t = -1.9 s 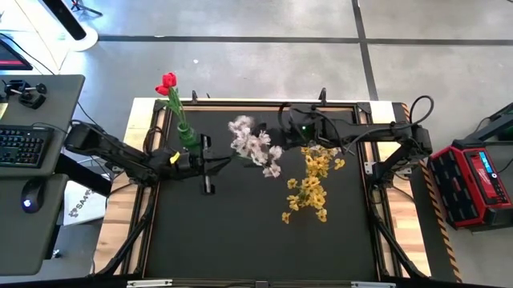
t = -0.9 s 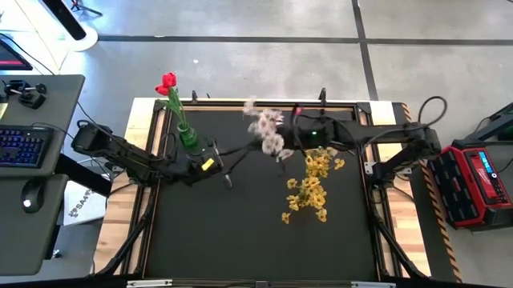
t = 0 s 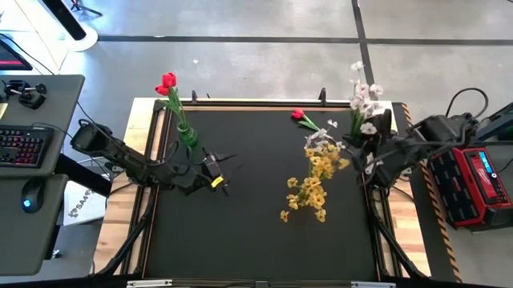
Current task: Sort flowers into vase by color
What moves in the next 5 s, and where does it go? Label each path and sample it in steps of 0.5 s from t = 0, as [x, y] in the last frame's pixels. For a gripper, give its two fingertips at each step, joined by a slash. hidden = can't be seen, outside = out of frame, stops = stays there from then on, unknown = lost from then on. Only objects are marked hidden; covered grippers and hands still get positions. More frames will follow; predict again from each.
pale pink blossom bunch: [363, 114] [354, 132] [355, 168] [359, 183] [353, 175] [339, 169] [328, 163] [321, 162] [318, 162] [319, 165] [321, 169]
yellow flower bunch: [323, 165] [321, 165] [321, 165] [321, 165] [321, 164] [318, 163] [314, 161] [310, 159] [311, 158] [312, 160] [311, 164]
white blossom sprig: [323, 146] [326, 147] [326, 147] [326, 147] [326, 147] [323, 146] [315, 144] [309, 144] [307, 145] [305, 148] [304, 151]
right gripper: [343, 137]/[343, 139] [336, 150]/[335, 153] [343, 183]/[342, 186] [338, 190]/[336, 193] [329, 179]/[327, 181] [321, 176]/[320, 178] [315, 172]/[314, 175] [310, 172]/[309, 174] [309, 174]/[307, 176] [312, 176]/[310, 178] [315, 176]/[315, 179]

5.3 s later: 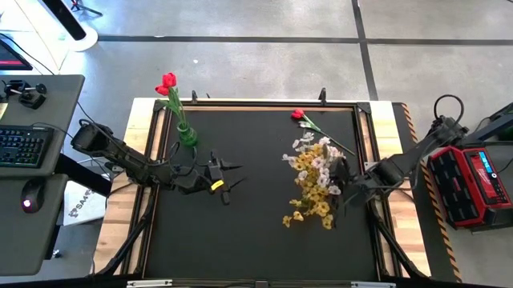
pale pink blossom bunch: [322, 169] [322, 167] [320, 172] [317, 180] [322, 177] [325, 172] [327, 169] [319, 176] stops
yellow flower bunch: [311, 164] [310, 165] [306, 168] [302, 174] [305, 168] stops
white blossom sprig: [304, 151] [303, 151] [300, 154] [293, 159] [297, 154] stops
left gripper: [244, 166]/[246, 177] [244, 166]/[247, 177] [244, 166]/[247, 177] [244, 166]/[247, 177] [244, 166]/[247, 177] [244, 166]/[247, 177] [244, 166]/[247, 177] [255, 174]/[256, 184] [267, 175]/[267, 186] [267, 176]/[267, 186] [263, 170]/[264, 181]
right gripper: [316, 176]/[315, 178] [319, 174]/[318, 176] [316, 177]/[316, 180] [311, 183]/[310, 186] [317, 179]/[317, 182] [325, 173]/[324, 175] [334, 164]/[327, 184] [322, 168]/[315, 184] [325, 166]/[316, 185] [325, 151]/[322, 172] [333, 120]/[327, 137]

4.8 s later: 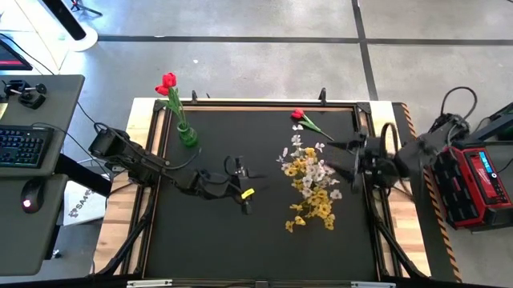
red tulip: [317, 130] [317, 130] [317, 130] [317, 130] [317, 130] [318, 129] [321, 126] [323, 124] [323, 102] [313, 103] [293, 130]
left gripper: [268, 176]/[268, 186] [253, 170]/[256, 181] [237, 169]/[243, 180] [235, 166]/[241, 177] [232, 164]/[239, 174] [230, 162]/[237, 173] [228, 162]/[235, 172] [226, 162]/[233, 172] [205, 166]/[213, 176] [228, 178]/[232, 189] [232, 154]/[237, 160]
right gripper: [325, 142]/[325, 164] [331, 115]/[325, 128] [328, 106]/[321, 114] [323, 112]/[316, 121] [319, 117]/[310, 128] [315, 121]/[308, 130] [314, 120]/[310, 126] [313, 119]/[312, 122] [319, 96]/[318, 98] [310, 99]/[310, 102] [289, 126]/[289, 128]

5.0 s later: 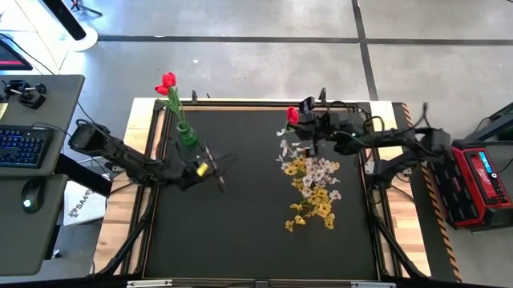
red tulip: [293, 130] [283, 131] [274, 132] [268, 132] [266, 132] [258, 131] [217, 114] [168, 92] [172, 93] [176, 98] [182, 111]
left gripper: [232, 154]/[237, 160] [245, 145]/[250, 154] [259, 135]/[263, 147] [268, 131]/[271, 144] [271, 133]/[273, 140] [258, 131]/[260, 134] [219, 120]/[221, 122] [179, 109]/[181, 111] stops
right gripper: [289, 126]/[289, 128] [281, 126]/[281, 128] [272, 126]/[272, 129] [268, 127]/[268, 129] [266, 128]/[266, 131] [266, 124]/[267, 132] [281, 132]/[285, 145] [303, 146]/[310, 163] [319, 153]/[324, 170] [315, 153]/[319, 169] [318, 149]/[320, 163]

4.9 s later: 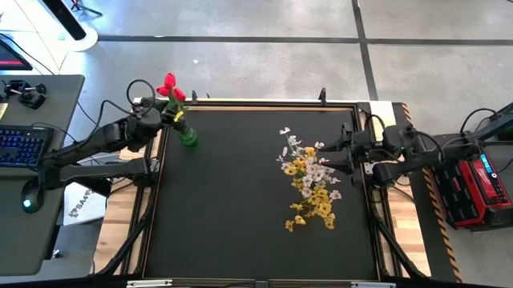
left gripper: [180, 110]/[182, 112] [180, 105]/[184, 111] [180, 101]/[187, 109] [181, 98]/[190, 109] [188, 100]/[196, 112] [193, 105]/[199, 117] [196, 104]/[202, 117] [196, 105]/[203, 118] [196, 107]/[203, 119] [197, 111]/[203, 124] [197, 118]/[201, 131]
right gripper: [317, 150]/[319, 164] [322, 144]/[324, 158] [327, 139]/[329, 153] [329, 133]/[331, 145] [325, 123]/[325, 132] [335, 124]/[335, 132] [336, 142]/[338, 150] [336, 151]/[340, 160] [332, 161]/[335, 168] [331, 168]/[332, 172] [331, 169]/[331, 172]

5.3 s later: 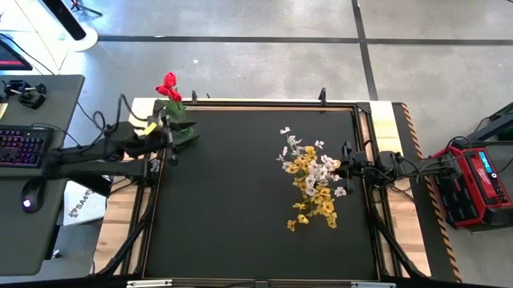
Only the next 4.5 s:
left gripper: [197, 122]/[200, 135] [192, 139]/[193, 146] [196, 150]/[196, 153] [200, 158]/[200, 159] [201, 153]/[201, 155] stops

